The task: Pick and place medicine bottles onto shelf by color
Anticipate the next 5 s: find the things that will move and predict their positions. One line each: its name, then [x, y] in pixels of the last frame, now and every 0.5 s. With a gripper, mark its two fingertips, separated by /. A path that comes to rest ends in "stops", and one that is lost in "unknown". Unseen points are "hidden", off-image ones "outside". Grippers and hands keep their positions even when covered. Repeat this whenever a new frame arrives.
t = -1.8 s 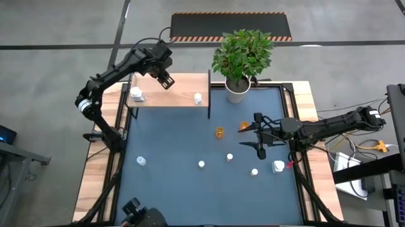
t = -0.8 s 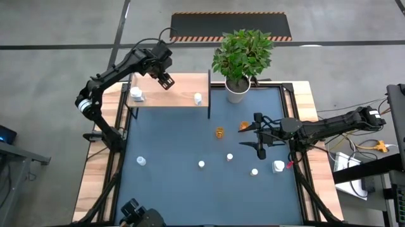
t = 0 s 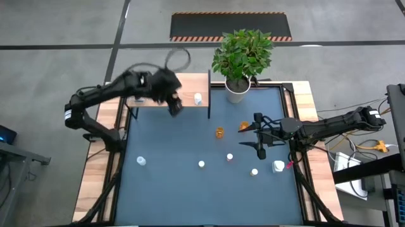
white medicine bottle: [141, 161] [141, 161] hidden hidden hidden hidden hidden hidden [199, 139] hidden hidden
robot's left gripper: [178, 94]/[182, 101] [179, 146]/[182, 153] [138, 164]/[145, 168] [135, 159]/[144, 163] [134, 158]/[144, 161] [138, 158]/[144, 160] [147, 163]/[152, 165] [181, 153]/[184, 158] [187, 115]/[190, 120] [176, 85]/[179, 89] [179, 88]/[183, 92]

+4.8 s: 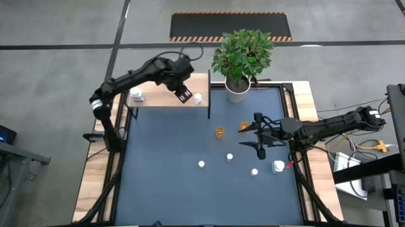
robot's left gripper: [178, 87]/[181, 91] [180, 86]/[184, 92] [179, 83]/[183, 90] [179, 95]/[180, 98] [179, 97]/[179, 97] [183, 93]/[183, 94] [184, 87]/[184, 88] [189, 86]/[189, 86] [192, 87]/[192, 87] [193, 86]/[193, 86] [195, 88]/[195, 88]

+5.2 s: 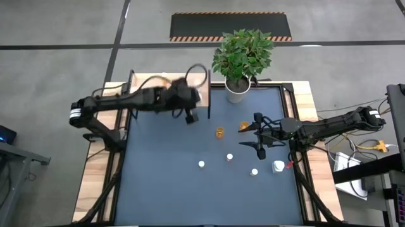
orange medicine bottle: [220, 132] [220, 132] [220, 132] [220, 132] hidden hidden hidden [204, 144] [196, 135] [187, 120] hidden
robot's left gripper: [200, 100]/[200, 100] [203, 143]/[203, 143] [190, 142]/[190, 142] [177, 137]/[177, 137] [170, 132]/[170, 132] [170, 133]/[170, 133] [170, 133]/[170, 133] [170, 131]/[170, 131] stops
robot's right gripper: [239, 142]/[238, 132] [236, 145]/[234, 135] [226, 140]/[227, 130] [216, 141]/[216, 132] [217, 139]/[217, 131] [219, 136]/[218, 130] [218, 133]/[218, 133] [212, 145]/[212, 145] [197, 137]/[197, 137] [189, 123]/[189, 123] [184, 108]/[184, 108]

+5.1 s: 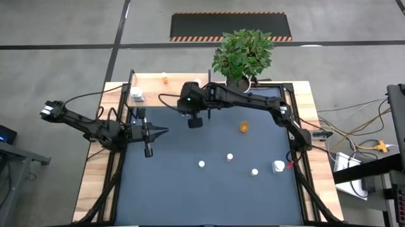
robot's left gripper: [168, 128]/[168, 129] [168, 128]/[168, 129] [168, 128]/[168, 129] [168, 128]/[168, 129] [168, 128]/[168, 129] [168, 128]/[168, 129] [168, 128]/[168, 129] [168, 128]/[168, 129] [169, 129]/[169, 129] [170, 130]/[170, 130] [176, 133]/[176, 133]
robot's right gripper: [184, 106]/[184, 106] [184, 102]/[184, 102] [183, 102]/[183, 102] [183, 102]/[183, 102] [183, 101]/[183, 101] [183, 102]/[183, 101] [182, 102]/[182, 99] [182, 100]/[182, 96] [186, 104]/[186, 101] [198, 136]/[198, 133] [212, 143]/[211, 141]

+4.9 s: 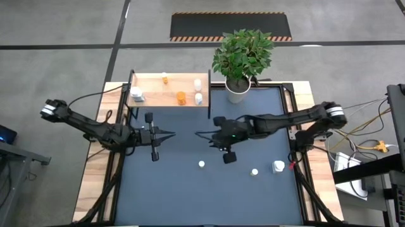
robot's left gripper: [175, 133]/[175, 133] [183, 139]/[183, 139] [177, 117]/[177, 117] [175, 105]/[175, 105] [178, 102]/[178, 102] [182, 103]/[182, 103] [189, 120]/[189, 120] [205, 143]/[205, 143] [206, 164]/[207, 165] [200, 157]/[203, 166] [200, 158]/[203, 167]
robot's right gripper: [210, 145]/[209, 143] [223, 140]/[222, 138] [232, 138]/[232, 136] [238, 139]/[238, 137] [243, 132]/[243, 130] stops

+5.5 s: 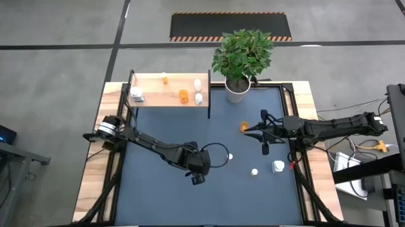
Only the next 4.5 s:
robot's left gripper: [202, 162]/[203, 167] [200, 160]/[201, 165] [172, 114]/[175, 118] [164, 86]/[167, 89] [162, 84]/[166, 87] [161, 85]/[165, 87] [163, 85]/[167, 87] stops

